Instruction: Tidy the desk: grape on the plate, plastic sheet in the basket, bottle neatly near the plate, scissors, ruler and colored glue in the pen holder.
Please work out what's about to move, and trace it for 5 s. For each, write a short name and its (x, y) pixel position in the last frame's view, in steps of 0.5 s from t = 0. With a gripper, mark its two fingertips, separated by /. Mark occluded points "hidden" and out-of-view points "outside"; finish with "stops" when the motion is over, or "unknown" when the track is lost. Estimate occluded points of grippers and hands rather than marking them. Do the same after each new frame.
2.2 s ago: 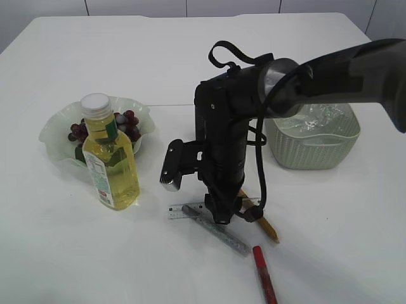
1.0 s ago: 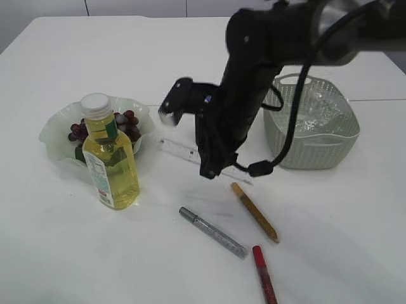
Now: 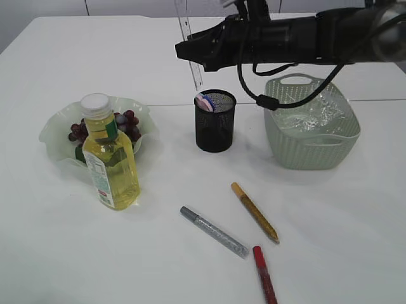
clear plastic ruler: (188, 39) (197, 58) (197, 53) (200, 70) (209, 73) (210, 96) (209, 105) stops
robot's right gripper: (185, 50)/(193, 43) (194, 65)/(202, 57) (195, 56)/(203, 48) (197, 76)/(204, 69) (208, 76)/(216, 71) (207, 78)/(216, 72) (207, 61)/(221, 54) (240, 48)/(258, 45) (274, 102)/(299, 96) (244, 181)/(264, 172) (243, 210)/(262, 201)

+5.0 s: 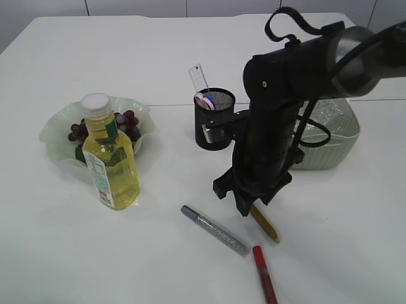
gold glitter glue pen: (255, 212) (255, 212) (255, 212) (255, 212) (244, 126) (234, 79) (225, 60) (223, 75) (216, 113) (216, 113) hidden
robot's right gripper: (244, 210)/(262, 201) (240, 210)/(258, 200) (243, 216)/(258, 208) (249, 211)/(252, 209) (242, 130)/(244, 131) (226, 45)/(228, 45) (225, 60)/(227, 58) (224, 69)/(229, 65) (226, 64)/(235, 61) (266, 65)/(279, 61) (224, 151)/(238, 141)

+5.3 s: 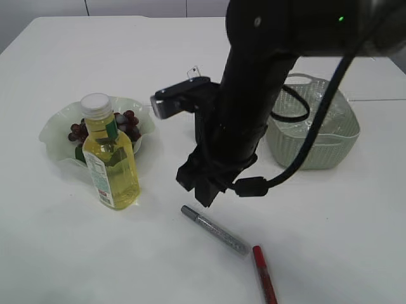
silver glitter glue pen: (215, 231) (215, 231) (215, 231) (215, 231) (215, 231) (215, 231) (214, 231) (205, 224) (206, 139) (215, 57) (217, 54)
robot's right gripper: (204, 196)/(218, 184) (208, 222)/(221, 210) (207, 229)/(220, 217) (209, 232)/(221, 220) (209, 236)/(221, 225) (212, 233)/(218, 228) (213, 231)/(215, 229) (209, 225)/(212, 223) (204, 139)/(206, 139) (220, 56)/(221, 56) (219, 47)/(221, 47)

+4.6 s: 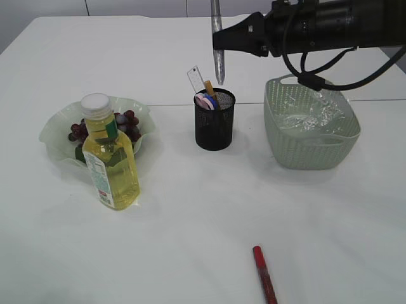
silver glitter glue pen: (218, 41) (217, 57) (217, 76) (215, 108) (214, 115) stops
red glitter glue pen: (266, 281) (266, 281) (266, 281) (266, 281) (266, 281) (266, 281) (266, 281) (266, 281) (266, 281) (268, 281) (245, 281)
robot's right gripper: (219, 42)/(220, 42) (219, 49)/(221, 49) (219, 74)/(220, 73) (212, 79)/(223, 72) (233, 55)/(248, 54) (253, 141)/(275, 135) (260, 262)/(288, 257) (251, 265)/(280, 263) (254, 279)/(280, 277) (261, 280)/(273, 278) (244, 283)/(250, 281)

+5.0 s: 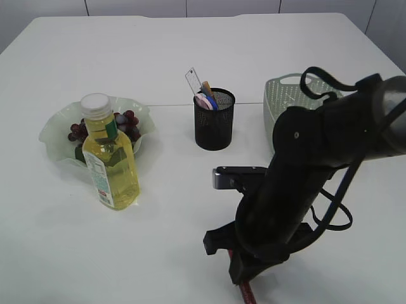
red glitter glue pen: (242, 281) (214, 207) (232, 116) (226, 61) (223, 52) (222, 69) (221, 97) (221, 105) stops
robot's right gripper: (239, 280)/(245, 279) (206, 188)/(211, 189) (229, 95)/(232, 97) (226, 38)/(229, 40) (223, 31)/(226, 31) (222, 56)/(224, 55) (220, 68)/(226, 65) (217, 59)/(228, 56) (261, 71)/(276, 71) (315, 104)/(335, 102) (355, 137)/(379, 134)

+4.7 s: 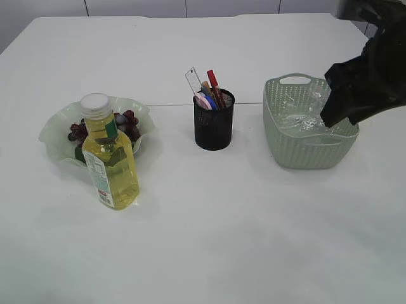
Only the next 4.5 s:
robot's right gripper: (327, 120)/(348, 118) (378, 140)/(404, 137) outside outside outside outside stops

